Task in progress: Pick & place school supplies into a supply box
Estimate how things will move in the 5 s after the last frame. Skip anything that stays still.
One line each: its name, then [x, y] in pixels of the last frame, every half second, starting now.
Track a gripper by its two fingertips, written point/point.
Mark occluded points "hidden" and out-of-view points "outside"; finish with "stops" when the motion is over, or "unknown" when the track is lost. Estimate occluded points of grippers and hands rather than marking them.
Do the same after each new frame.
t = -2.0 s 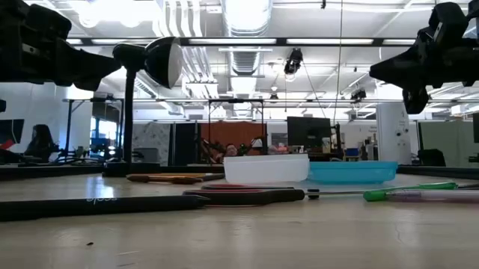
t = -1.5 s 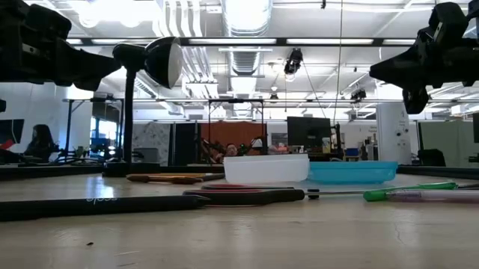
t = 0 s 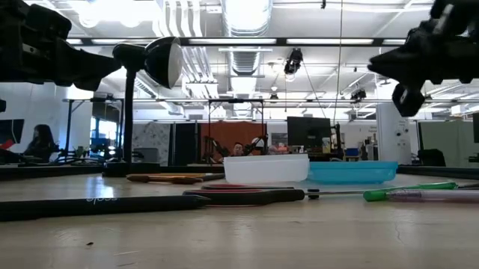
red and black scissors: [271, 194] [271, 194] [271, 194] [271, 194] [271, 194] [272, 194] [266, 171] [256, 127] [258, 132] [269, 174] [269, 175]
robot's left gripper: [118, 70]/[114, 68] [118, 70]/[114, 68] [118, 70]/[114, 68] [118, 70]/[114, 68] [118, 70]/[114, 68] [118, 70]/[114, 68] [118, 70]/[114, 68] [118, 70]/[114, 69] [118, 71]/[114, 69] [118, 72]/[114, 70] [122, 51]/[118, 44]
robot's right gripper: [371, 66]/[370, 69] [395, 94]/[395, 98] [358, 94]/[360, 100] [334, 102]/[320, 111] [256, 155]/[242, 157] [231, 209]/[232, 201] [241, 205]/[241, 202] [250, 56]/[254, 59] [245, 138]/[250, 139] [235, 102]/[251, 106] [266, 43]/[280, 49]

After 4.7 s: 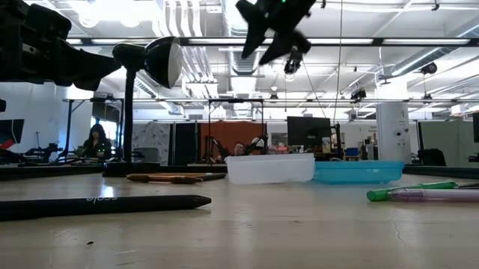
orange pencil: [171, 176] [171, 176] [171, 176] [171, 176] [171, 176] [171, 176] [163, 176] [165, 176] [143, 178] [129, 180] [129, 180]
brown pen: [165, 179] [165, 179] [165, 179] [165, 179] [165, 179] [165, 179] [165, 179] [165, 179] [160, 180] [148, 181] [148, 181]
dark gray pen: [204, 178] [204, 178] [204, 178] [204, 178] [204, 178] [204, 178] [204, 178] [209, 178] [223, 179] stops
robot's left gripper: [118, 71]/[114, 70] [126, 54]/[125, 46] [142, 72]/[142, 64] [175, 123]/[177, 123] [199, 156]/[202, 157] [200, 168]/[202, 170] [198, 180]/[201, 180] [204, 182]/[207, 183] [193, 169]/[196, 169] [147, 152]/[149, 152] [99, 160]/[101, 159]
robot's right gripper: [245, 55]/[260, 62] [280, 57]/[294, 61] [280, 77]/[290, 79] [285, 87]/[294, 87] [290, 95]/[298, 94] [291, 96]/[299, 94] [291, 96]/[299, 94] [287, 90]/[294, 90] [284, 79]/[289, 82] [282, 69]/[290, 75] [284, 62]/[292, 70]

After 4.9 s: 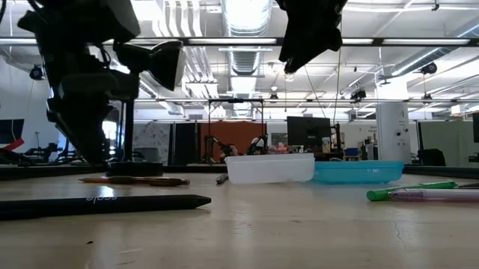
orange pencil: [129, 180] [129, 180] [129, 180] [129, 180] [135, 175] [138, 170] [138, 169] [140, 169] [145, 168] [149, 167] [151, 166]
robot's left gripper: [98, 162]/[100, 162] [102, 161]/[105, 160] [101, 166]/[106, 165] [85, 172]/[85, 172] [87, 175]/[87, 175] [86, 181]/[86, 181] [86, 183]/[86, 183] [83, 188]/[83, 188] [86, 188]/[86, 188] stops
robot's right gripper: [283, 61]/[291, 70] [288, 70]/[296, 78] [289, 72]/[297, 80] [287, 72]/[296, 80] [272, 68]/[283, 78] [271, 66]/[282, 78] [225, 94]/[236, 106] [180, 139]/[193, 140] [173, 156]/[187, 156] [172, 162]/[184, 161] [182, 168]/[186, 168]

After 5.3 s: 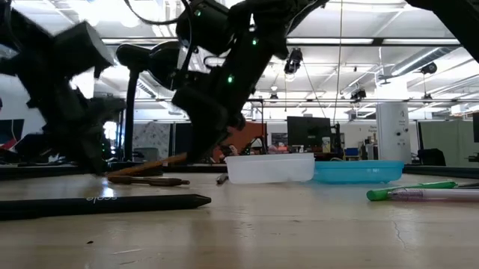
orange pencil: [152, 165] [219, 119] [272, 133] [272, 155] [272, 178] stops
robot's left gripper: [106, 169]/[106, 169] [143, 91]/[143, 91] [146, 95]/[146, 95] [146, 92]/[146, 92] [142, 95]/[142, 95] [130, 111]/[130, 111] [129, 113]/[129, 113] stops
robot's right gripper: [190, 159]/[190, 159] [258, 100]/[259, 100] [300, 127]/[301, 128] [284, 144]/[290, 145] [297, 131]/[302, 132] [459, 154]/[434, 148] outside outside outside outside outside

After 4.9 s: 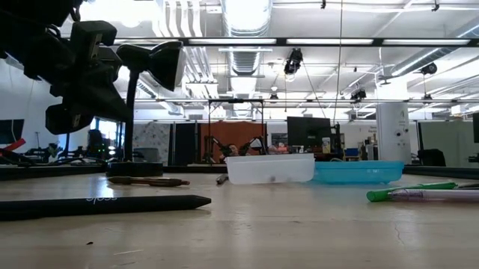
brown pen: [148, 181] [148, 181] [148, 181] [148, 181] [148, 181] [148, 181] [148, 181] [148, 181] [148, 181] [152, 177] [171, 161]
yellow pen: hidden [386, 121] [292, 141] [273, 175] stops
pink pen: [436, 196] [417, 196] stops
robot's left gripper: [131, 116]/[131, 116] [130, 116]/[130, 116] [130, 116]/[130, 116] [123, 111]/[123, 111] [149, 104]/[149, 103] [161, 107]/[162, 101] [158, 140]/[156, 137] [148, 169]/[142, 171] [147, 178]/[141, 181] [138, 196]/[135, 197] [174, 155]/[174, 155]
robot's right gripper: outside [397, 119]/[398, 121] [254, 127]/[257, 128] [239, 137]/[249, 140] [267, 83]/[275, 88] [306, 79]/[312, 82] [326, 93]/[329, 93] [333, 100]/[335, 100] [340, 114]/[340, 113] [339, 116]/[340, 115] [317, 88]/[331, 88]

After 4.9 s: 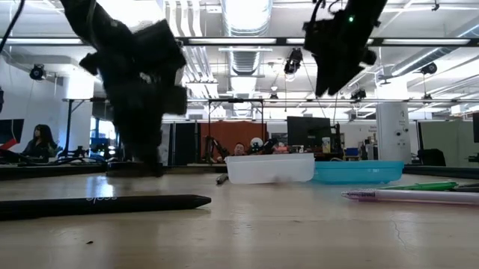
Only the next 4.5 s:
brown pen: [161, 169] [239, 113] [268, 168] [271, 176] stops
black pen with white logo: [103, 206] [103, 206] [103, 206] [103, 206] [103, 206] [101, 204] [98, 202] [98, 199] [135, 183] [169, 168]
robot's left gripper: [161, 171]/[161, 171] [245, 107]/[245, 107] [248, 131]/[254, 124] [177, 98]/[175, 90] [146, 133]/[144, 125] [147, 192]/[143, 195] [138, 156]/[138, 157] [115, 195]/[114, 199] [110, 216]/[109, 218] [200, 155]/[201, 154]
robot's right gripper: [318, 96]/[329, 95] [320, 68]/[337, 72] [322, 78]/[337, 80] [337, 97]/[343, 98] [373, 94]/[372, 95] [387, 82]/[380, 80] [387, 87]/[382, 84] [391, 98]/[386, 94] [391, 97]/[387, 94] [371, 58]/[380, 64]

